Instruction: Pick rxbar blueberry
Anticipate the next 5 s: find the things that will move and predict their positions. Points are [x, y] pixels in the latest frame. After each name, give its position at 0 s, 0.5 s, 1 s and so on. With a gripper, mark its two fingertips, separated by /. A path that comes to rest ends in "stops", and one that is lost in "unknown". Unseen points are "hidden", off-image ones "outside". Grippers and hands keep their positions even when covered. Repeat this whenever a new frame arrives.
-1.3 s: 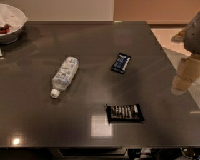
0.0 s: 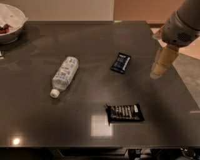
blue RXBAR blueberry bar: [121, 63] [121, 63] [121, 63] [121, 63] [121, 63] [121, 63] [121, 62] [121, 62] [121, 61] [122, 57] [124, 49]
robot gripper: [153, 77]/[154, 37] [142, 75]/[145, 39] [131, 73]/[135, 42] [123, 72]/[128, 44] [121, 72]/[125, 48] [119, 72]/[123, 51] [118, 70]/[121, 53] [118, 68]/[120, 56] [118, 66]/[118, 57] [120, 59]/[119, 54] [122, 51]/[121, 48]

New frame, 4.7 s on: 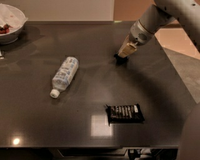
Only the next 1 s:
blue RXBAR blueberry bar: [122, 55] [124, 46] [127, 34]
robot gripper: [120, 57]/[119, 52] [123, 47]/[121, 43] [126, 35]/[124, 31]

